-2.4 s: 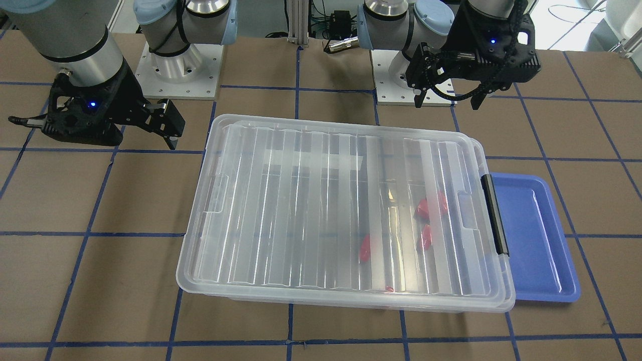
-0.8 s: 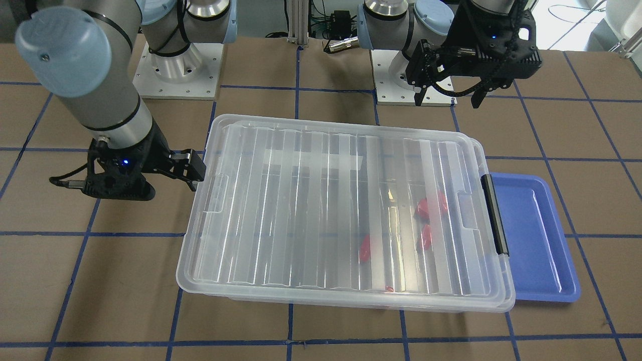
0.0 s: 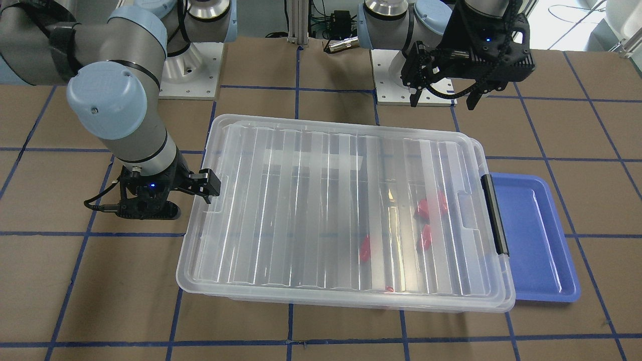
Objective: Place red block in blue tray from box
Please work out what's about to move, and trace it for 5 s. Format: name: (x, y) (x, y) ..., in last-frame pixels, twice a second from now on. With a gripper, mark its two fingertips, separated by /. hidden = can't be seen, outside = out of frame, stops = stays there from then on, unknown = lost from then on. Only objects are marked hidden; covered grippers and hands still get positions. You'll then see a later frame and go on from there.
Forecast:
clear ribbed plastic lid: (345, 211) (330, 209) (315, 208) (301, 207) (287, 206) (272, 206) (257, 205) (243, 205) stops
robot's left gripper: (466, 108)/(414, 105) (465, 105)/(413, 102) (464, 106)/(413, 103) (460, 122)/(410, 119) (456, 153)/(407, 150) (462, 158)/(414, 156) (468, 171)/(423, 167) (467, 182)/(424, 177) (466, 201)/(425, 195) (455, 209)/(416, 204) (449, 221)/(412, 217)
robot's right gripper: (208, 198)/(163, 198) (205, 198)/(161, 197) (181, 201)/(136, 198) (163, 202)/(117, 197) (145, 203)/(97, 196) (121, 201)/(73, 194) (103, 200)/(56, 192) (101, 197)/(52, 189) (150, 161)/(96, 161) (184, 137)/(130, 141) (185, 137)/(131, 140)

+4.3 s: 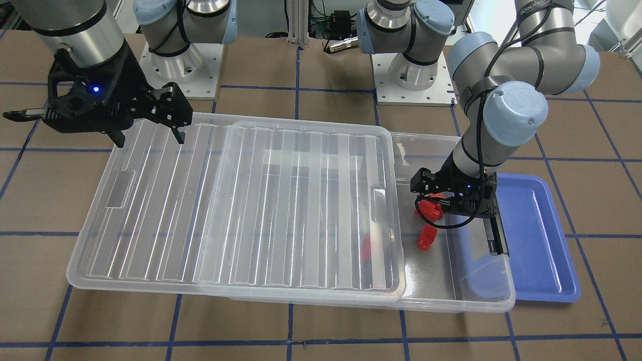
red block: (426, 238) (426, 238) (426, 238) (426, 238) (426, 238) (426, 238) (426, 239) (427, 239) (442, 225) (468, 217) (511, 217)
robot's left gripper: (459, 204)/(419, 199) (452, 217)/(414, 212) (445, 224)/(409, 220) (441, 229)/(406, 224) (440, 231)/(406, 227) (435, 232)/(411, 229) (432, 232)/(413, 229) (431, 233)/(419, 231) (444, 227)/(430, 225) (484, 195)/(467, 194) (550, 190)/(534, 187)

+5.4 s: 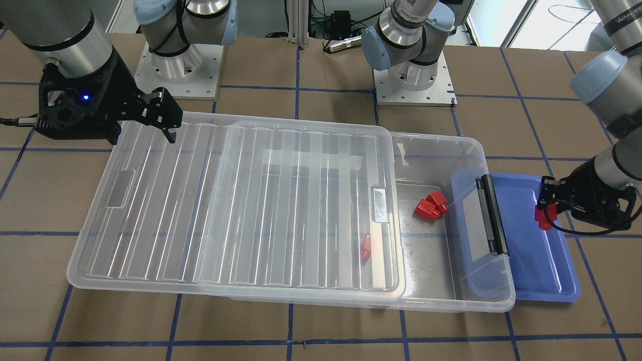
clear ribbed plastic lid: (243, 205) (243, 205) (243, 205) (243, 205) (243, 205) (243, 205) (247, 205) (278, 206) (313, 208) (335, 210) (341, 210)
red block: (546, 217) (524, 230) (515, 231) stops
robot's left gripper: (553, 210)/(539, 206) (527, 226)/(514, 223) (539, 224)/(506, 216) (545, 194)/(504, 182) (485, 150)/(437, 145) (448, 129)/(399, 127) (460, 124)/(410, 123) (472, 121)/(422, 120) (473, 120)/(423, 119) (474, 114)/(424, 114) (476, 112)/(425, 112)
robot's right gripper: (172, 139)/(119, 140) (172, 139)/(119, 140) (172, 140)/(119, 142) (102, 153)/(48, 156) (70, 156)/(20, 155) (90, 161)/(44, 160) (107, 169)/(62, 168) (138, 175)/(93, 174) (171, 174)/(127, 175) (194, 178)/(149, 180) (189, 179)/(141, 180)

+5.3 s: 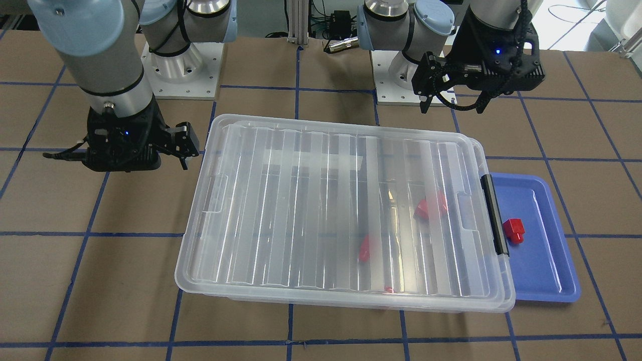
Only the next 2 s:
robot's right gripper: (184, 167)/(133, 169) (185, 142)/(131, 144) (195, 142)/(142, 142) (194, 142)/(142, 141) (187, 147)/(133, 146)

